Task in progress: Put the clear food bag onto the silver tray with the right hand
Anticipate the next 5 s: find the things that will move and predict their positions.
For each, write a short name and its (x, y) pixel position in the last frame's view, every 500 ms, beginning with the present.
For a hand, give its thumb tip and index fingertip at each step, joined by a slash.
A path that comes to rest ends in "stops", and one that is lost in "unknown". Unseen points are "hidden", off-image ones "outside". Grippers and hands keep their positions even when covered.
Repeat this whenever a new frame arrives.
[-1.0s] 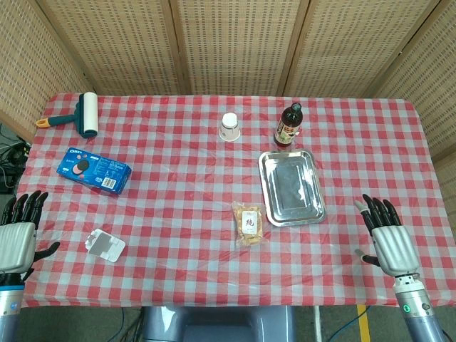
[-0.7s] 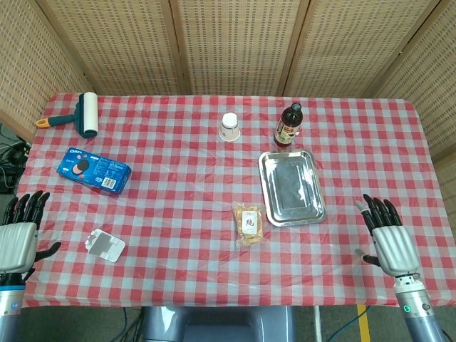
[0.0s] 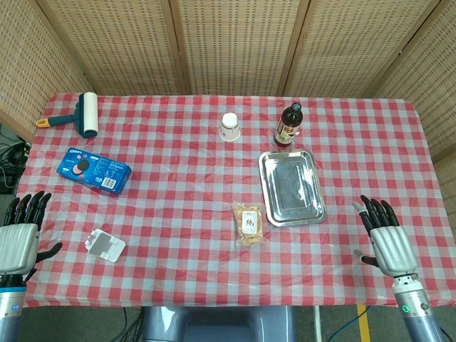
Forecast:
clear food bag: (249, 224) (249, 224) (249, 224) (249, 224) (249, 224) (249, 224) (248, 226) (253, 226) (272, 200) (288, 188) (290, 189)
right robot hand: (355, 252)/(353, 202) (332, 254)/(324, 206) (284, 254)/(261, 209) (260, 258)/(233, 213) (259, 250)/(232, 207) (257, 247)/(234, 207) (254, 242)/(237, 209) (258, 238)/(243, 208) (275, 214)/(264, 182) (291, 198)/(284, 165) (299, 200)/(293, 160)

